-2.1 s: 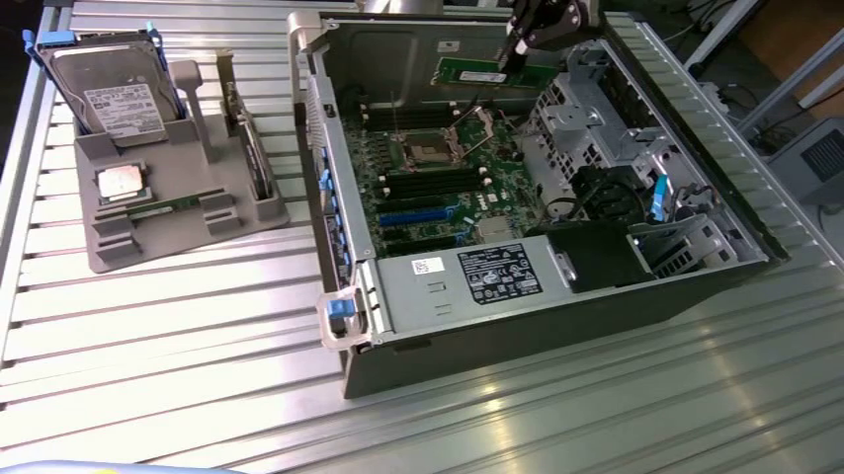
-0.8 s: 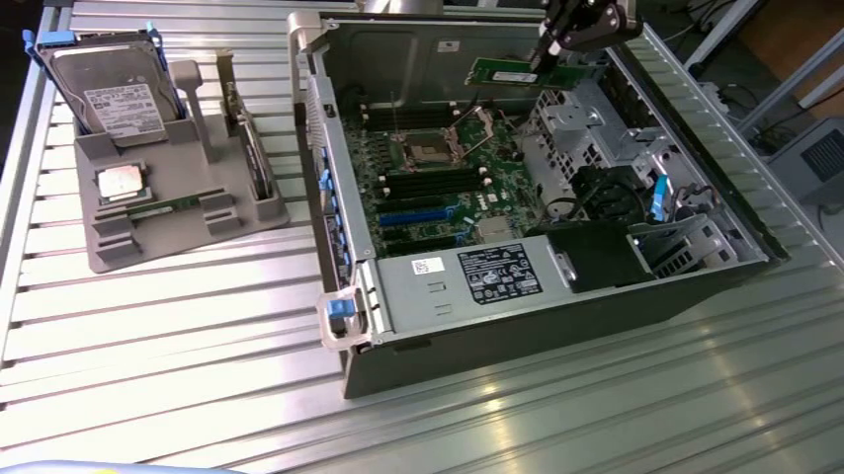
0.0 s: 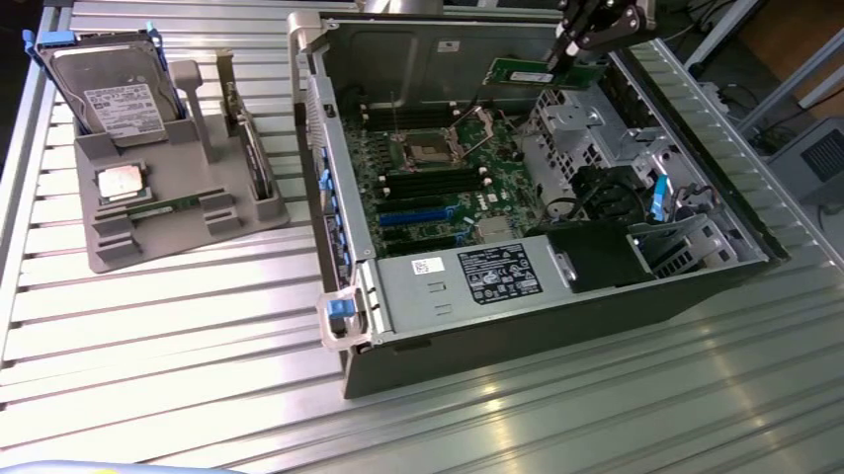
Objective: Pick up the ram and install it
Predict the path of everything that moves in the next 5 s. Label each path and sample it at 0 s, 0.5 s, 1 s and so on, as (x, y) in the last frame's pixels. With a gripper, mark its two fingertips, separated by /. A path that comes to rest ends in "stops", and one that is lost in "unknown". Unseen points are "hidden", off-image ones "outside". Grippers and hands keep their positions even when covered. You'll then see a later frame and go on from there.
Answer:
green RAM stick: (543, 74) (552, 74) (555, 77) (557, 79) (557, 79) (545, 84) (531, 91) (516, 97) (508, 102) (504, 105) (498, 110)
black robot gripper: (559, 71)/(553, 65) (569, 72)/(562, 66) (572, 75)/(565, 68) (572, 77)/(566, 70) (572, 78)/(566, 71) (560, 83)/(554, 76) (545, 90)/(539, 83) (530, 96)/(524, 90) (521, 100)/(516, 94) (517, 104)/(512, 97) (511, 109)/(506, 102)

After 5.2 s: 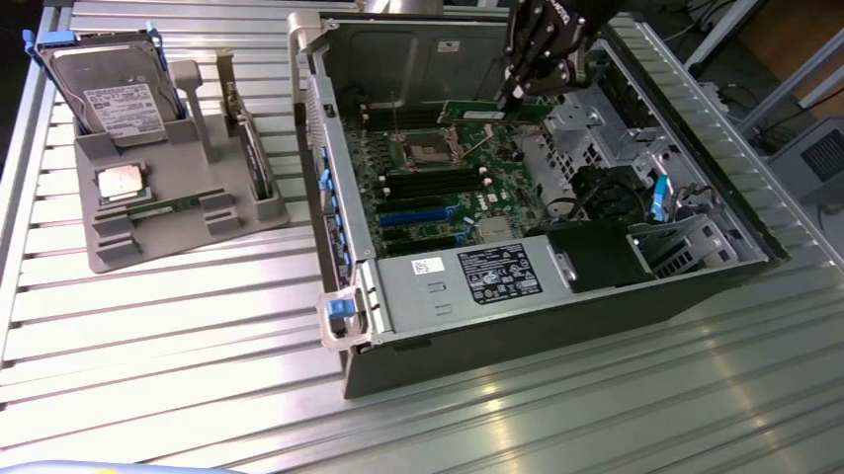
green RAM stick: (496, 112) (490, 115) (486, 119) (485, 123) (482, 128) (481, 132) (480, 135) (479, 137) stops
black robot gripper: (509, 111)/(504, 104) (505, 115)/(500, 108) (501, 119)/(495, 113) (498, 123)/(493, 117) (496, 128)/(490, 122) (493, 132)/(488, 125) (492, 135)/(486, 128) (491, 137)/(486, 131) (490, 140)/(485, 133) stops

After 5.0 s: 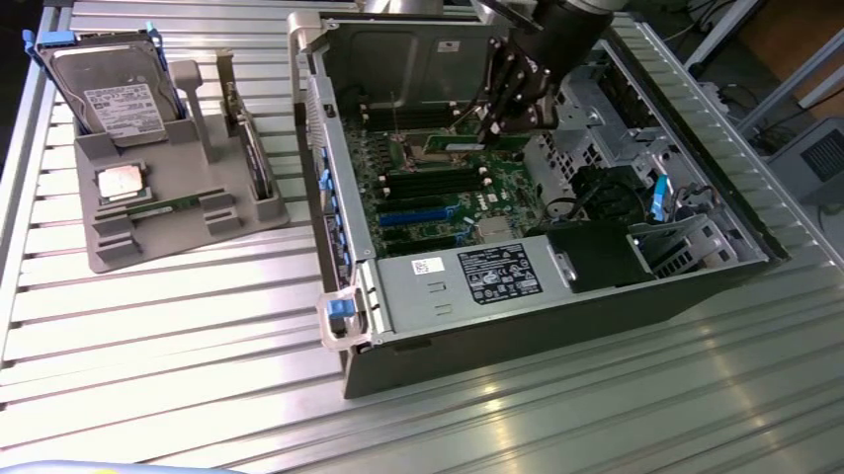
green RAM stick: (477, 144) (477, 145) (476, 148) (475, 150) (473, 152) (472, 154) (469, 157) (466, 160) (464, 161) stops
black robot gripper: (488, 144)/(483, 137) (487, 145)/(482, 139) (486, 148)/(481, 141) (485, 150)/(480, 144) (484, 152)/(479, 145) (483, 154)/(478, 147) (479, 157)/(474, 150) (476, 160)/(470, 153) (472, 161)/(468, 155) stops

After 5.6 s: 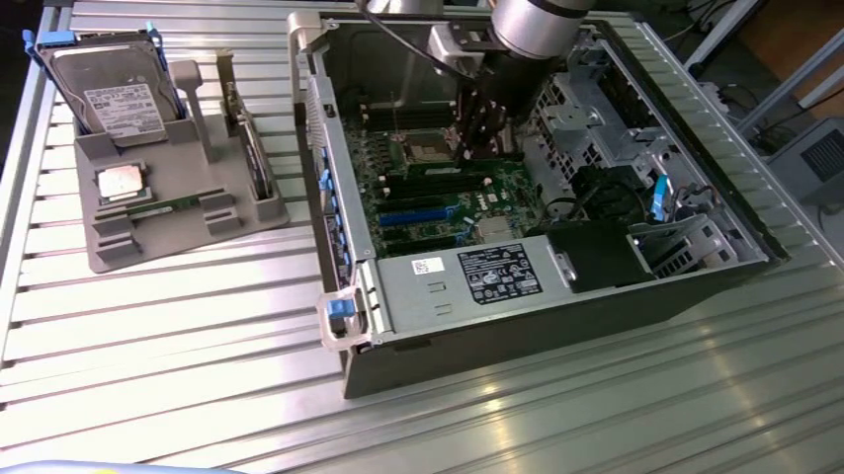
green RAM stick: (456, 167) (451, 169) (447, 172) (442, 174) (439, 177) stops
black robot gripper: (463, 166)/(459, 159) (458, 168)/(454, 162) (454, 170)/(450, 164) (450, 172)/(446, 166) (447, 174)/(443, 168) stops

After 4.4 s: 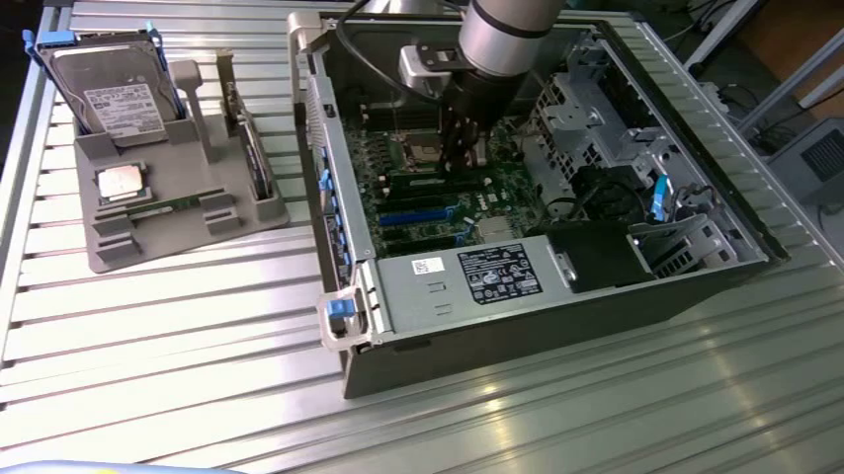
black robot gripper: (443, 178)/(439, 171) (444, 178)/(440, 171) (444, 178)/(440, 172) (445, 180)/(441, 172) (446, 182)/(442, 172) (460, 177)/(456, 168) (475, 172)/(471, 164) (485, 169)/(481, 162) stops

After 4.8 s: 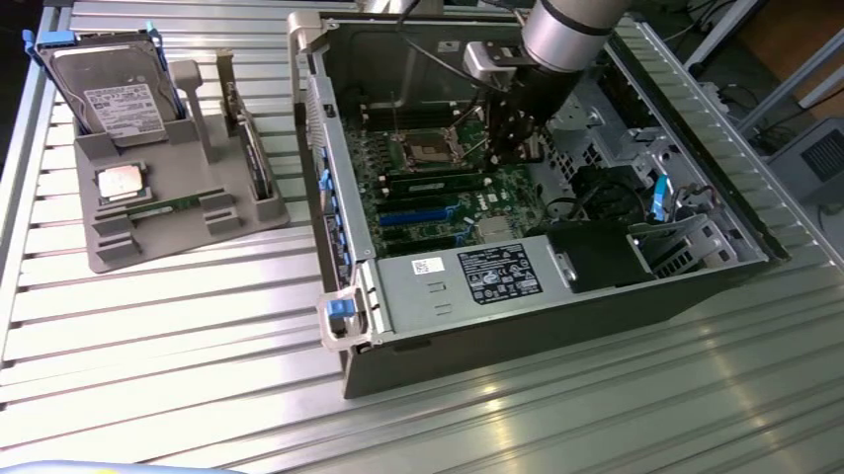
black robot gripper: (489, 172)/(485, 166) (488, 172)/(484, 165) (462, 172)/(459, 166) (421, 178)/(418, 171) (414, 180)/(411, 174) (411, 182)/(409, 175) (428, 173)/(425, 167) (451, 169)/(447, 162) (477, 167)/(472, 161) (495, 163)/(490, 156) (513, 158)/(508, 151)

